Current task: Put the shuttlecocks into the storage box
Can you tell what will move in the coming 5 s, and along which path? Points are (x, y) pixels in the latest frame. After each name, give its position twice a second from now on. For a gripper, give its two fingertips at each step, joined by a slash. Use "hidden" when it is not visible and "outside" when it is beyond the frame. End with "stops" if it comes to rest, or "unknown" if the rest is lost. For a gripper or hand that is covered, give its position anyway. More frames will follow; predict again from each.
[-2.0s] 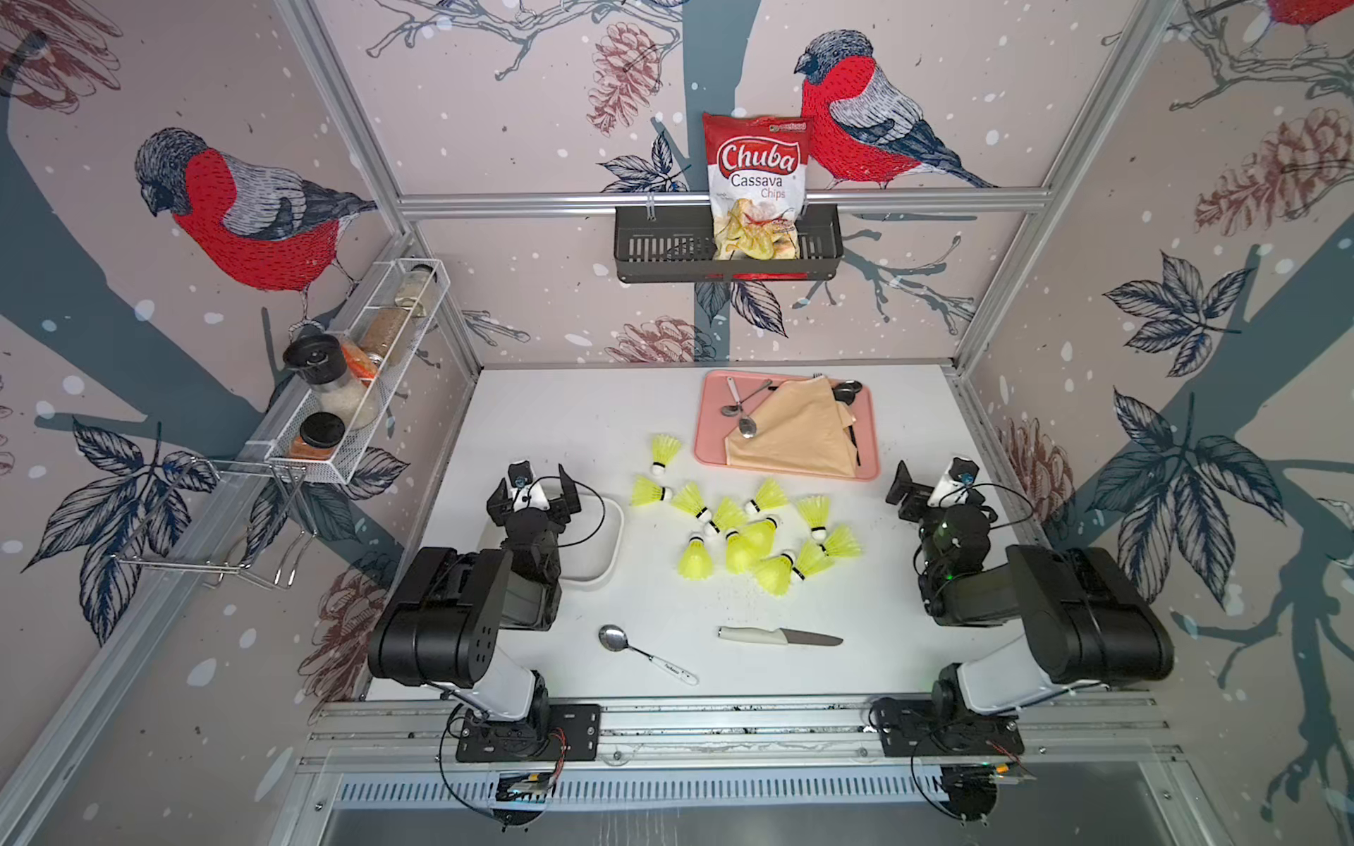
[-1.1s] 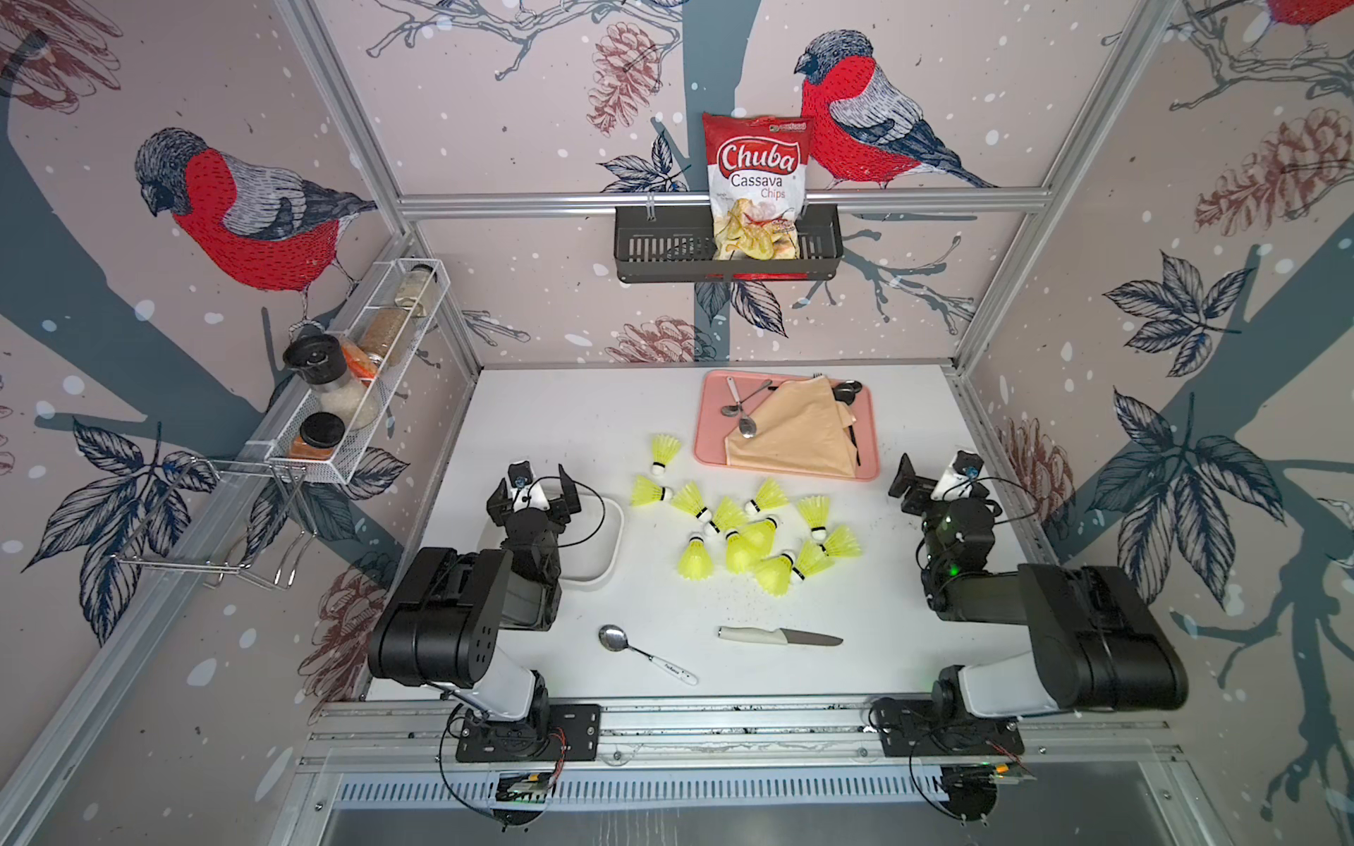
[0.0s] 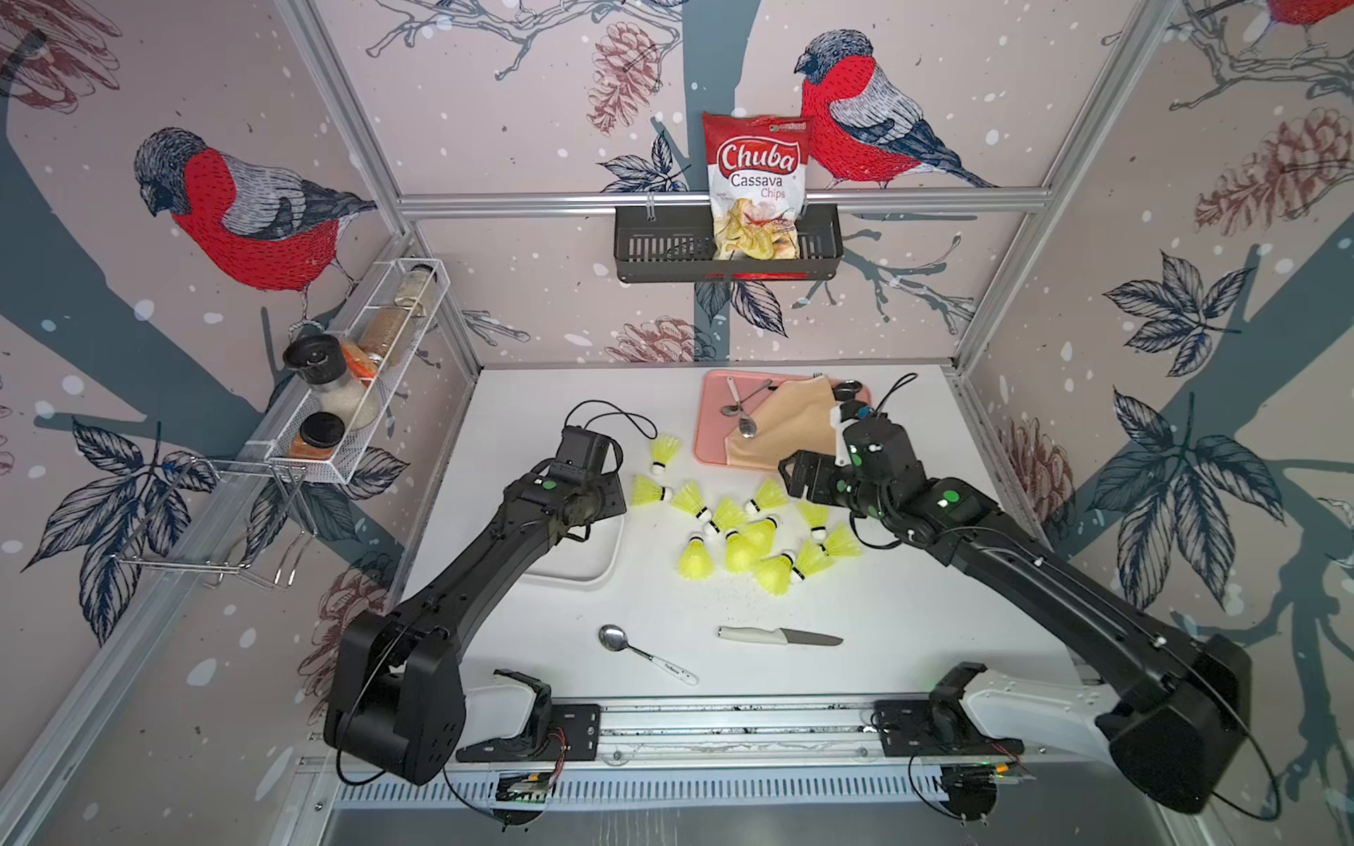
white storage box: (552, 539) (552, 539) (563, 539) (634, 538) (695, 532) (739, 529) (737, 536) (730, 541) (723, 553) (721, 565) (718, 566)
yellow shuttlecock: (690, 501) (690, 501) (690, 501) hidden hidden hidden hidden hidden hidden hidden (730, 482)
yellow shuttlecock: (696, 558) (696, 558) (696, 558) (731, 560) (778, 560) (820, 564) stops
yellow shuttlecock: (726, 516) (726, 516) (726, 516) (745, 512) (779, 505) hidden (808, 497) stops
yellow shuttlecock: (766, 497) (766, 497) (766, 497) (773, 492) (794, 486) (819, 477) (823, 476) (823, 476) (823, 476) (823, 476) hidden
yellow shuttlecock: (759, 533) (759, 533) (759, 533) (772, 527) (801, 519) (833, 513) stops
yellow shuttlecock: (741, 552) (741, 552) (741, 552) (759, 546) (795, 542) (834, 540) stops
yellow shuttlecock: (774, 571) (774, 571) (774, 571) (777, 573) (799, 582) (836, 594) stops
yellow shuttlecock: (812, 514) hidden hidden (812, 514) (831, 513) (858, 515) (863, 516) hidden hidden hidden (863, 516)
yellow shuttlecock: (810, 560) (810, 560) (810, 560) (812, 560) (828, 564) (852, 568) stops
yellow shuttlecock: (840, 544) (840, 544) (840, 544) (840, 544) (850, 546) (871, 549) stops
robot's left gripper: (589, 502)/(618, 494) (612, 534)/(626, 532) (630, 534)/(633, 534) (706, 537)/(708, 537) (769, 526)/(772, 526) (811, 519)/(814, 518) (808, 522)/(811, 521) (797, 531)/(799, 530) (792, 539)/(795, 538) (789, 552)/(792, 551) (765, 493)/(784, 484)
robot's right gripper: (782, 464)/(826, 472) (756, 507)/(792, 515) (759, 510)/(793, 519) (801, 508)/(837, 523) (836, 517)/(872, 537) (857, 522)/(895, 544) (862, 522)/(901, 545) (853, 525)/(893, 546) (849, 528)/(889, 548) (847, 527)/(887, 547) (827, 493)/(871, 510)

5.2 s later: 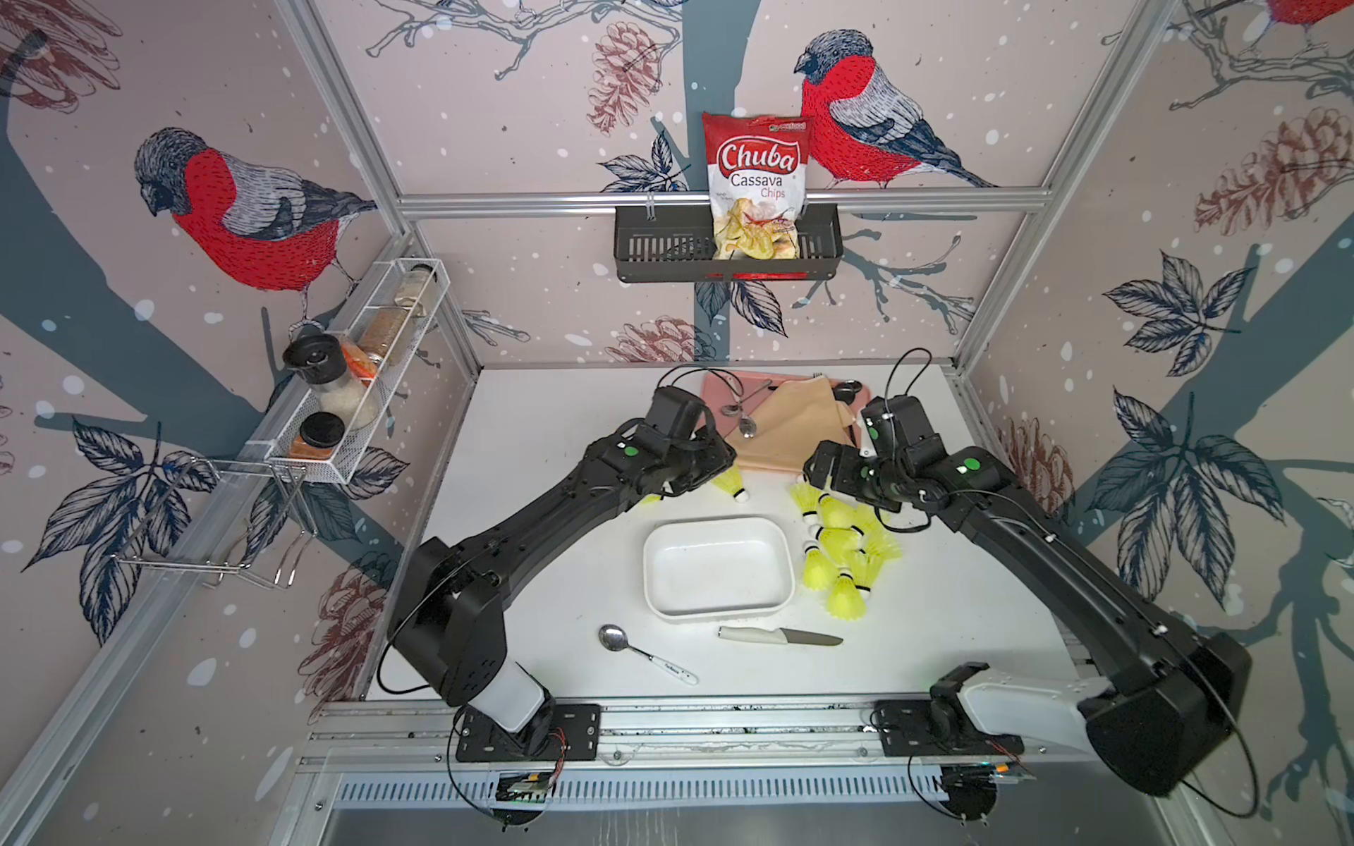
robot's left gripper: (716, 467)/(735, 454) (657, 494)/(685, 470) (652, 503)/(673, 478) (660, 500)/(671, 477) (661, 504)/(669, 483) (661, 500)/(666, 486) (658, 489)/(665, 478) (684, 509)/(696, 502) (680, 590)/(694, 586) stops
robot's right gripper: (805, 468)/(855, 485) (764, 462)/(810, 467) (727, 471)/(771, 468) (711, 472)/(752, 470) (705, 469)/(743, 470) (707, 473)/(743, 474) (711, 466)/(747, 468) (735, 487)/(775, 490) (748, 548)/(791, 551) (755, 551)/(799, 555) (766, 551)/(803, 561)

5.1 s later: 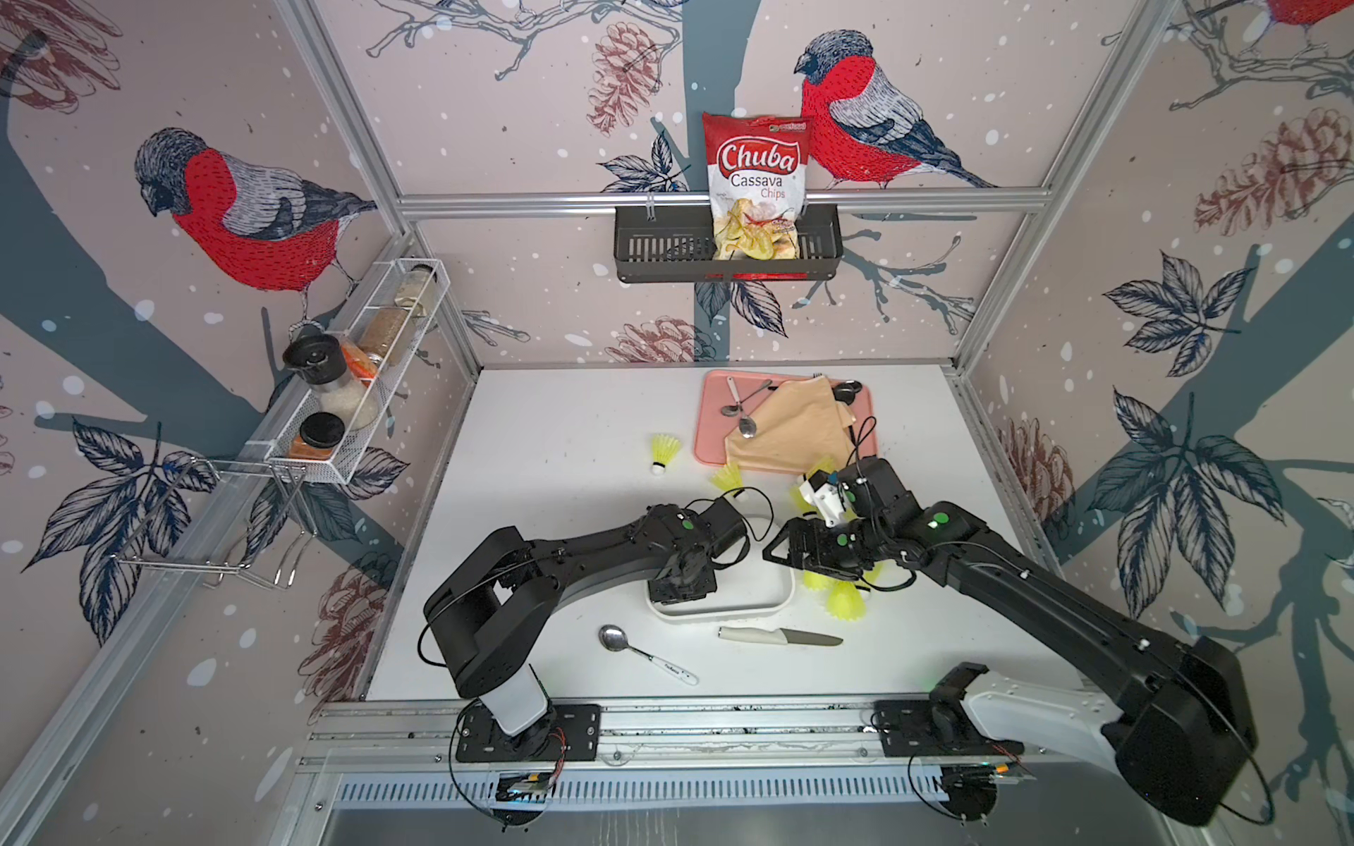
robot's left gripper: (675, 592)/(689, 589) (669, 592)/(688, 589) (668, 584)/(690, 581) (664, 559)/(696, 552) (727, 520)/(763, 517) (789, 547)/(821, 552) (802, 556)/(837, 564) (800, 557)/(836, 566) (799, 559)/(836, 568) (799, 558)/(836, 567) (788, 548)/(825, 556)
robot's right gripper: (765, 554)/(801, 564) (764, 553)/(800, 564) (764, 549)/(800, 560) (777, 532)/(815, 544) (842, 564)/(880, 581) (857, 582)/(887, 597) (858, 587)/(886, 602) (859, 589)/(879, 599) (858, 586)/(883, 597) (858, 584)/(873, 590) (854, 569)/(868, 574)

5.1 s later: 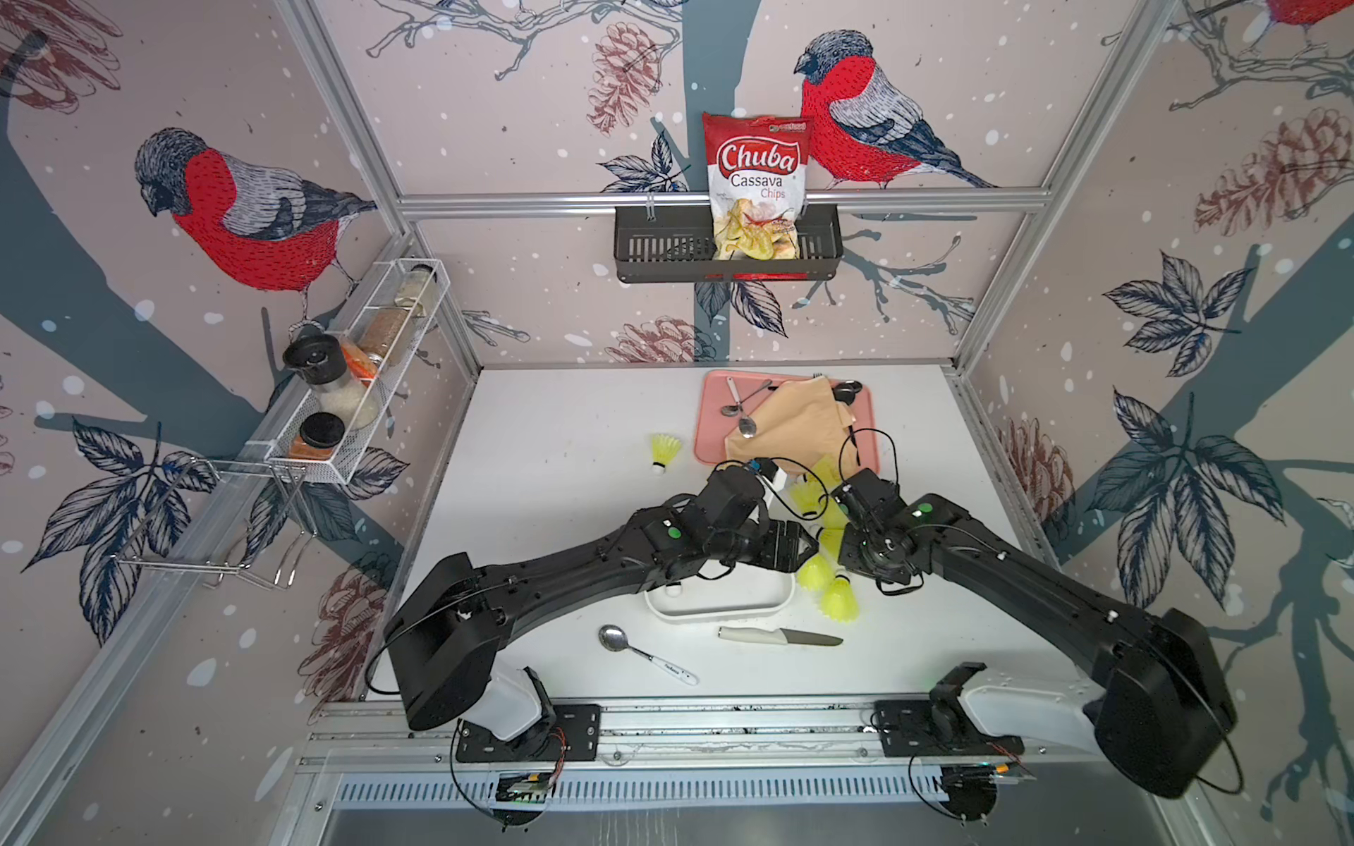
robot's left gripper: (780, 540)/(817, 547) (706, 528)/(742, 528) (654, 563)/(691, 555) (659, 572)/(697, 563) (661, 572)/(699, 564) (663, 570)/(701, 561) (663, 568)/(701, 560) (682, 531)/(720, 525) (738, 511)/(773, 508) (786, 514)/(819, 510) (808, 513)/(840, 510)
robot's right gripper: (853, 560)/(868, 564) (777, 570)/(791, 569) (754, 584)/(767, 584) (755, 585)/(769, 584) (755, 581)/(769, 581) (752, 581)/(776, 580) (748, 575)/(774, 574) (749, 527)/(777, 530) (841, 517)/(868, 530) (878, 535)/(899, 555) (870, 536)/(888, 557)

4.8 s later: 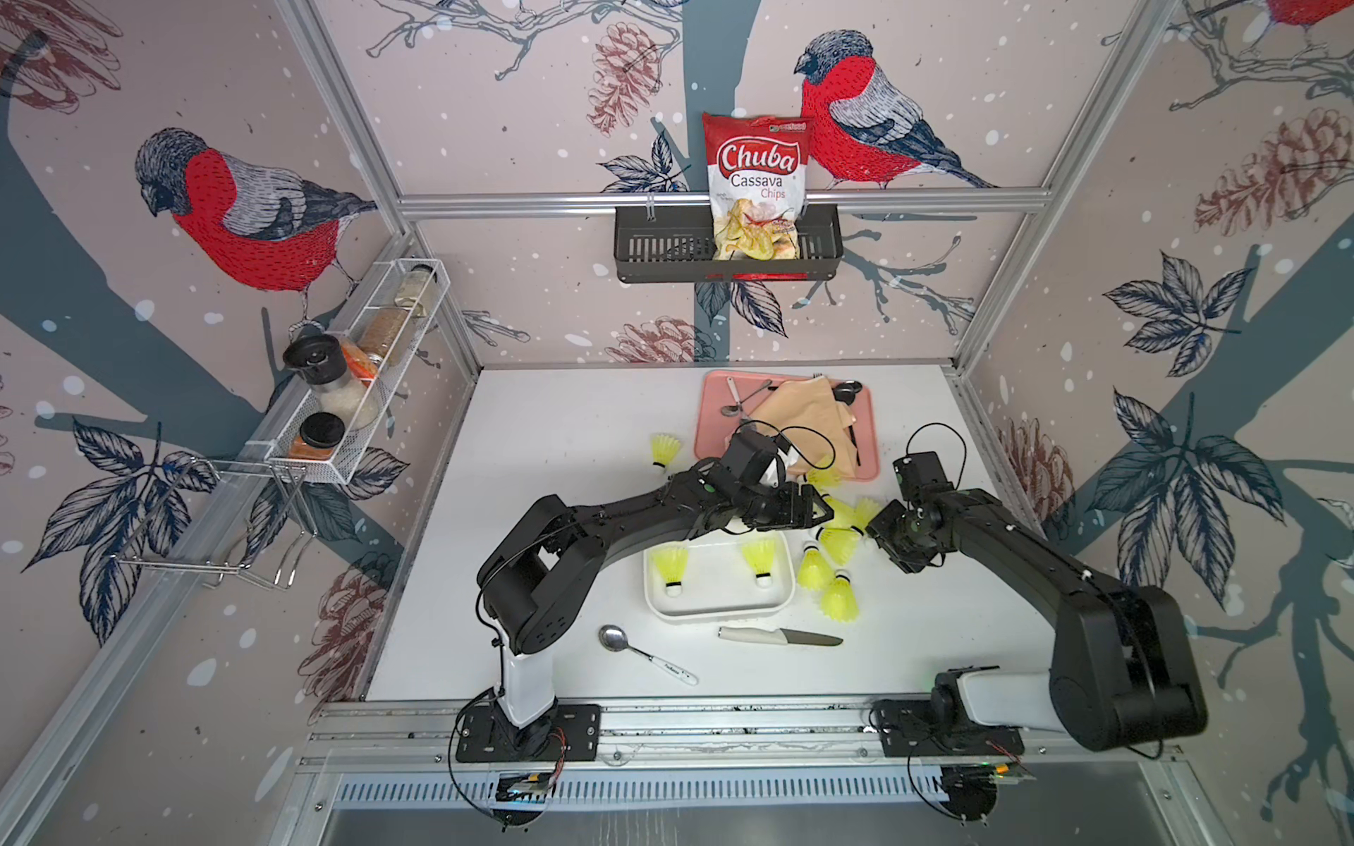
robot's left gripper: (800, 518)/(832, 515) (816, 507)/(848, 505) (817, 508)/(849, 507) (819, 507)/(850, 505) (788, 485)/(820, 484) (709, 506)/(744, 503) (658, 534)/(695, 526) (642, 544)/(681, 535) (657, 547)/(694, 539) (669, 567)/(705, 563) (671, 568)/(706, 564)
robot's right gripper: (871, 535)/(891, 556) (869, 536)/(885, 555) (873, 538)/(883, 549) (876, 540)/(886, 550) (838, 508)/(850, 515) (761, 542)/(774, 543) (725, 568)/(738, 567) (715, 578)/(728, 576) (721, 575)/(733, 574) stops

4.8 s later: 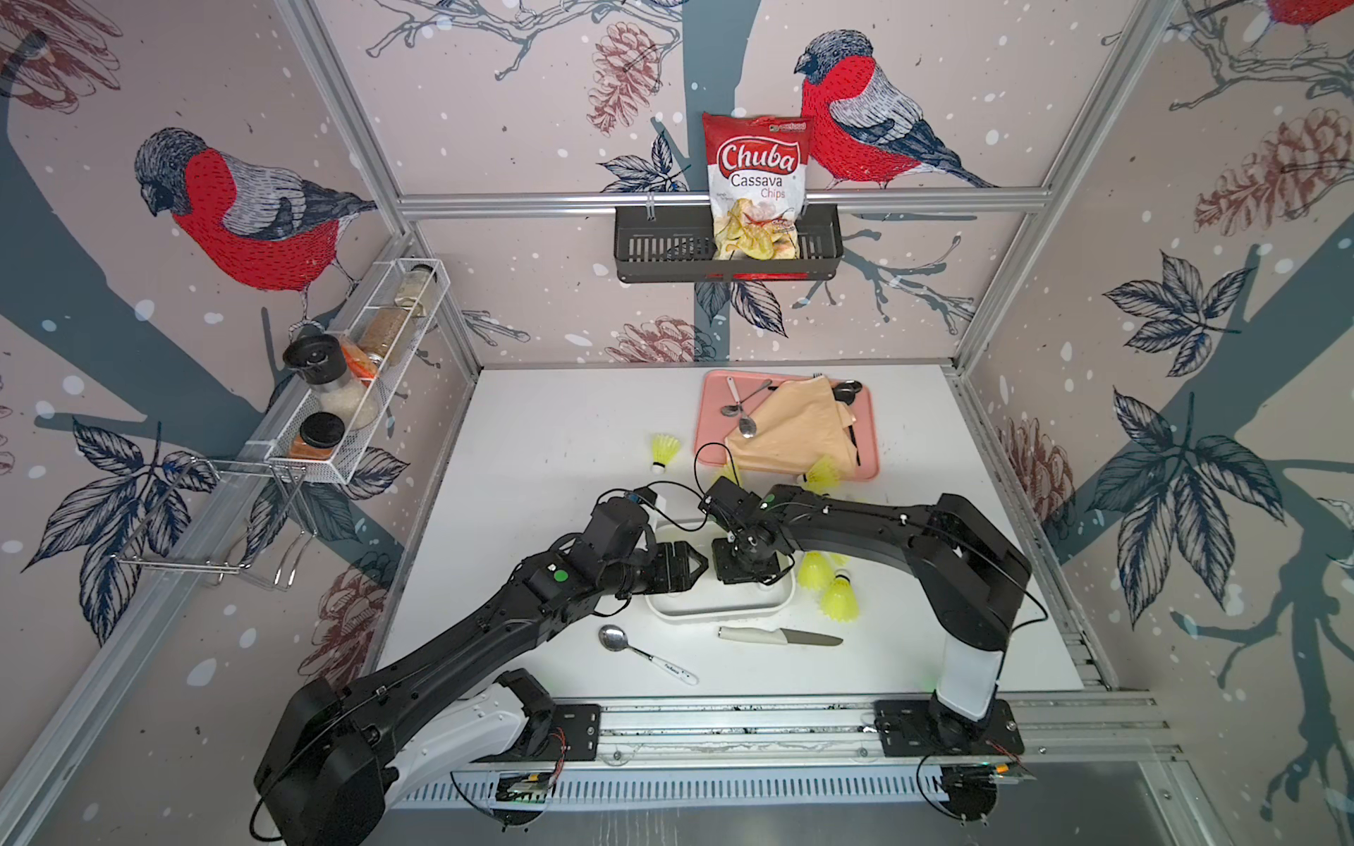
yellow shuttlecock: (664, 450) (664, 450) (664, 450) (664, 450) (664, 450) (664, 450) hidden hidden hidden (696, 491) (708, 547)
robot's left gripper: (671, 568)/(706, 564) (671, 568)/(706, 563) (672, 562)/(707, 557) (673, 490)/(709, 482) (637, 474)/(672, 463) (632, 471)/(662, 468) (646, 464)/(669, 464) (654, 465)/(664, 465) (655, 464)/(666, 464) (679, 489)/(691, 488) (701, 588)/(713, 585)
robot's right gripper: (722, 578)/(737, 577) (719, 580)/(743, 578) (721, 575)/(746, 573) (727, 494)/(758, 497) (722, 457)/(754, 464) (705, 440)/(748, 453) (713, 435)/(754, 451) (714, 437)/(754, 453) (708, 442)/(749, 457) (723, 463)/(768, 473) (738, 550)/(785, 550)

